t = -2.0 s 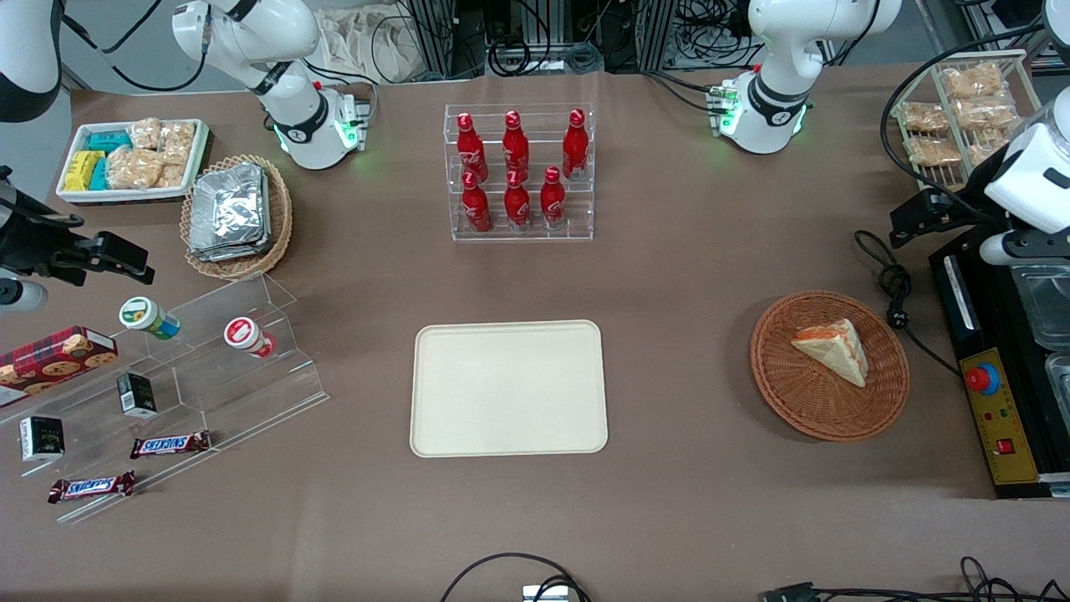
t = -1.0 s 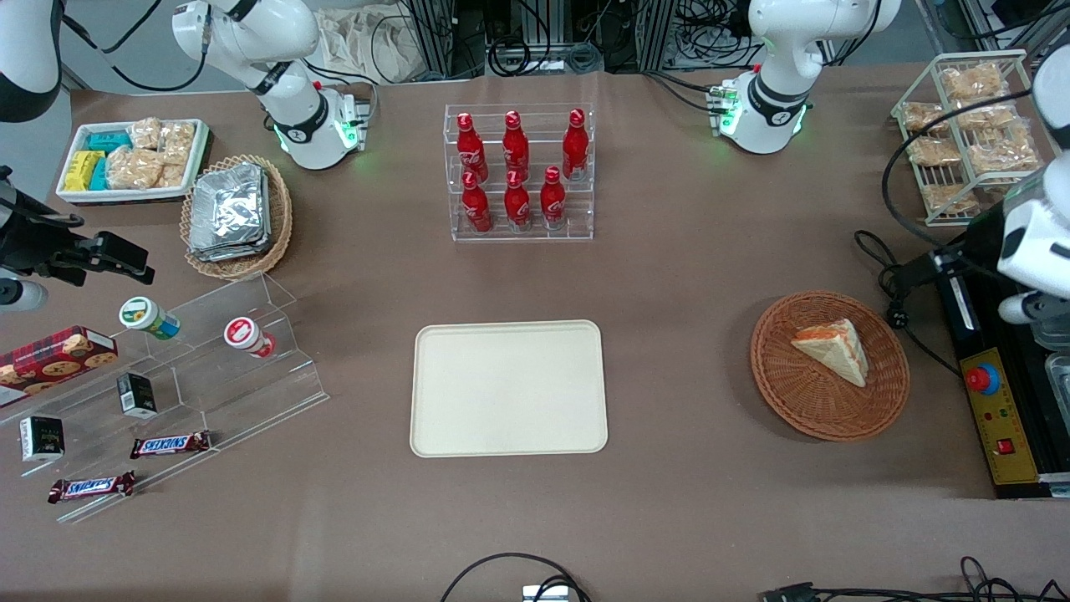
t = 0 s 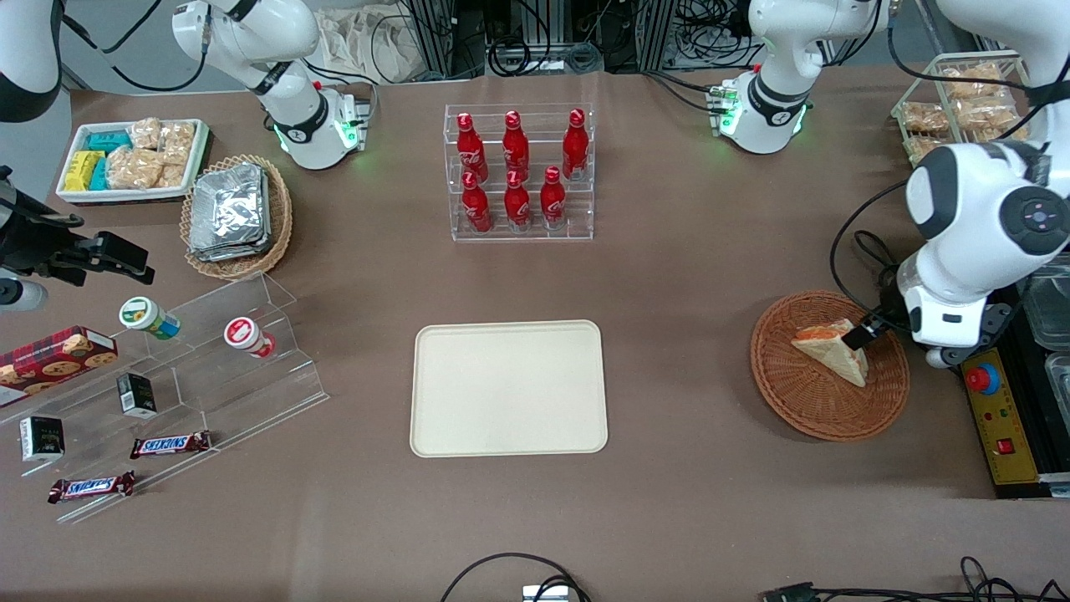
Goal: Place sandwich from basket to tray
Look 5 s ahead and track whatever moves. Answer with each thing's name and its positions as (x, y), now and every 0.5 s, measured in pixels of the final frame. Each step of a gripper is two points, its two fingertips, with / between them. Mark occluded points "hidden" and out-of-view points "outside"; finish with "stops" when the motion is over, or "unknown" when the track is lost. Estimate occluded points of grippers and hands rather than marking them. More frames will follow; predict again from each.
triangular sandwich: (834, 350) (834, 350) (834, 350) (834, 350) (834, 351) (834, 353) (841, 353) (839, 348) (799, 350) (751, 355) (707, 364)
gripper: (848, 341)/(885, 310) (833, 348)/(863, 315) (834, 356)/(859, 322) (828, 361)/(850, 326) (821, 362)/(842, 327) (823, 354)/(833, 339) (833, 347)/(839, 340) (832, 330)/(843, 326) (790, 331)/(802, 329) (750, 333)/(763, 333) (702, 339)/(715, 340)

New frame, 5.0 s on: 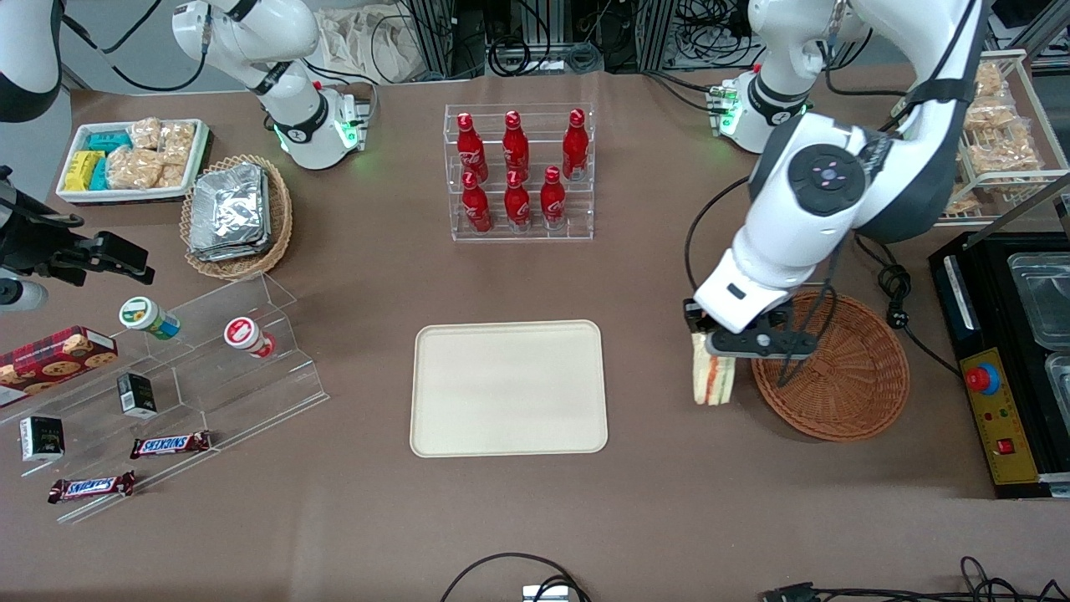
triangular sandwich: (712, 363) (650, 377) (604, 384) (591, 383) (579, 382) (568, 381) stops
gripper: (706, 338)/(720, 339) (644, 349)/(656, 349) (598, 361)/(610, 361) (577, 365)/(588, 366) (566, 365)/(577, 366) (562, 366)/(575, 366) (549, 368)/(584, 366) (552, 380)/(599, 370) (652, 402)/(703, 379) (754, 384)/(811, 359) (792, 372)/(851, 349)

